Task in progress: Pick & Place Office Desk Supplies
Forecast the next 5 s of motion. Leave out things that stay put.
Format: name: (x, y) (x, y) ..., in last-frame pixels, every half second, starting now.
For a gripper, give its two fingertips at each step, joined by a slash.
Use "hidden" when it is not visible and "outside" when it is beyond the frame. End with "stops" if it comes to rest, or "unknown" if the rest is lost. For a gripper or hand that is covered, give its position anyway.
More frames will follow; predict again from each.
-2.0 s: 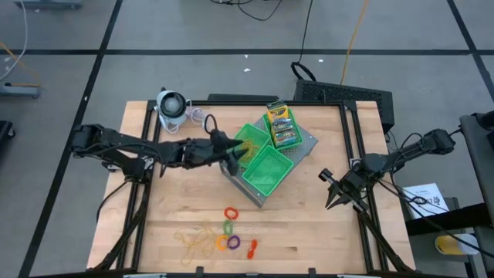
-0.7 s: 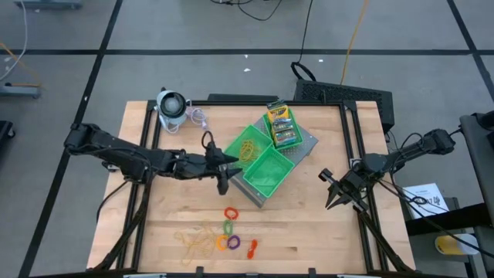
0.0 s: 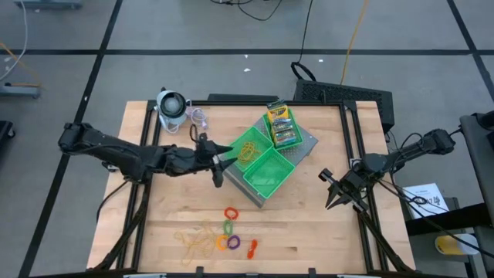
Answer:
robot's left gripper: (234, 148)/(238, 158) (219, 198)/(216, 210) (209, 227)/(207, 238) (206, 234)/(206, 245) (208, 232)/(208, 241) (210, 235)/(210, 236) (207, 226)/(207, 228) (209, 223)/(210, 225) (210, 217)/(213, 226) (210, 220)/(212, 230) (215, 222)/(216, 230)

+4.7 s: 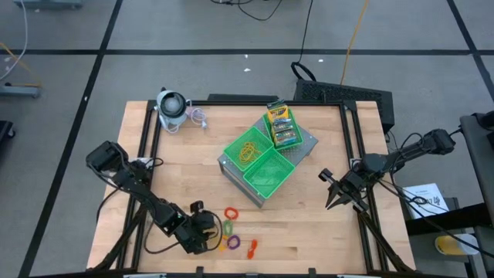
yellow rubber bands: hidden hidden hidden hidden (211, 222) (217, 207) (222, 183) (228, 156) (231, 144) (233, 140) (238, 142)
robot's left gripper: (214, 224)/(215, 233) (214, 222)/(214, 230) (210, 221)/(211, 227) (215, 219)/(215, 219) (221, 212)/(221, 212) (224, 203)/(224, 203) (225, 185)/(225, 185) (227, 149)/(227, 149) (233, 139)/(233, 139) (234, 135)/(234, 136) (238, 133)/(238, 134)

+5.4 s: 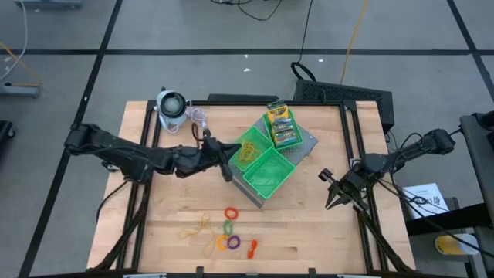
yellow rubber bands: (195, 229) (195, 229) (195, 229) (195, 229) (195, 229) (195, 229) (197, 227) (199, 225) hidden (203, 210) (216, 202)
robot's left gripper: (241, 144)/(241, 145) (245, 152)/(246, 153) (237, 157)/(240, 166) (206, 213)/(206, 222) (198, 226)/(201, 232) (201, 230)/(203, 235) (195, 220)/(197, 226) (195, 218)/(195, 219) (199, 216)/(199, 216) (207, 210)/(207, 210) (218, 201)/(218, 201)

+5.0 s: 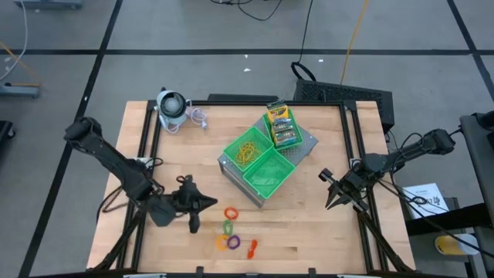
yellow rubber bands: (215, 204) (224, 180) (233, 155) (241, 144) (249, 150) stops
robot's left gripper: (218, 202)/(218, 202) (219, 179)/(219, 179) (227, 139)/(227, 139) (244, 139)/(244, 139) (247, 147)/(247, 147) (247, 151)/(248, 153) (247, 152)/(247, 154) (242, 151)/(243, 153) (217, 212)/(216, 214) (219, 228)/(218, 238) (209, 236)/(210, 245)

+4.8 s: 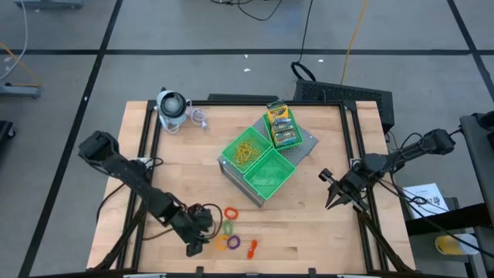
yellow rubber bands: (210, 242) hidden (209, 229) (209, 228) (209, 228) (209, 228) (208, 228) (212, 222) (218, 216) (227, 212) (235, 205)
robot's left gripper: (209, 232)/(210, 243) (216, 243)/(216, 253) (196, 240)/(197, 247) (188, 214)/(190, 220) (198, 224)/(199, 230) (201, 227)/(201, 233) (202, 222)/(203, 223) (211, 218)/(211, 218) (221, 212)/(221, 212) (229, 211)/(229, 211) (233, 206)/(233, 206)

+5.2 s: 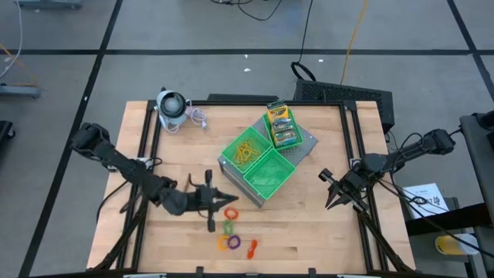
yellow rubber bands: (238, 201) (238, 162) (242, 156) (246, 151) stops
red coiled hair tie: (231, 213) (231, 213) (231, 213) (231, 213) (231, 213) (231, 213) (231, 212) (233, 209) (226, 208) (237, 201) (246, 196)
robot's left gripper: (238, 198)/(238, 198) (238, 159)/(238, 159) (246, 134)/(246, 135) (246, 131)/(250, 138) (235, 170)/(236, 187) (230, 202)/(233, 215) (231, 202)/(235, 213) (225, 203)/(229, 214) (223, 205)/(223, 206) (223, 194)/(223, 195) (249, 188)/(249, 189)

